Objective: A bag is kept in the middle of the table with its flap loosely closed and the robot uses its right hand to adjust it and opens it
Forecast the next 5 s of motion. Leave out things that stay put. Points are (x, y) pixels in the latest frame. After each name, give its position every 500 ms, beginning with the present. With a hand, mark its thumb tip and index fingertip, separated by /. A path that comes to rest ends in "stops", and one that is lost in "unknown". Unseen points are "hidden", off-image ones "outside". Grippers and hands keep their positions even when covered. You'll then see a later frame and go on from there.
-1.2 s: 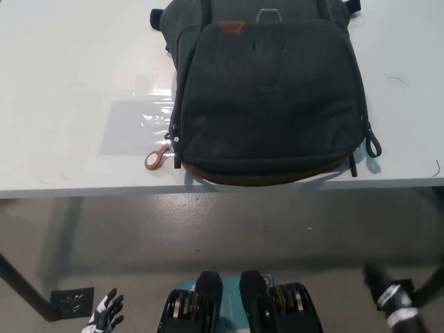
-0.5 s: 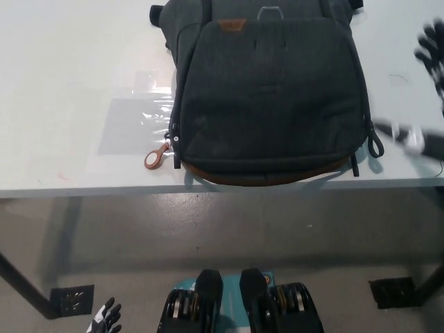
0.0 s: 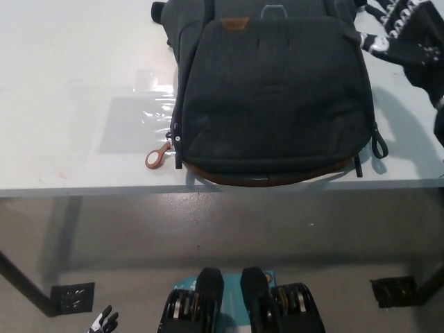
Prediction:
dark grey backpack with flap: (268, 86) (268, 86) (266, 87) (266, 87) (270, 85) (271, 83) (275, 95) (277, 120) (275, 148) stops
left hand: (110, 307)/(117, 314) (108, 314)/(115, 321) (106, 312)/(114, 319) (107, 306)/(114, 313) (106, 306)/(113, 314) (108, 301)/(115, 308) (108, 293)/(114, 300) (106, 281)/(113, 288) (106, 268)/(112, 275) (107, 261)/(113, 268) (108, 259)/(114, 266)
right hand: (345, 34)/(365, 7) (317, 39)/(335, 4) (308, 48)/(323, 11) (316, 44)/(318, 18) (338, 39)/(328, 15) (356, 65)/(343, 39) (372, 119)/(356, 96) (373, 176)/(352, 146) (360, 232)/(335, 183) (405, 268)/(383, 196) (386, 297)/(385, 257)

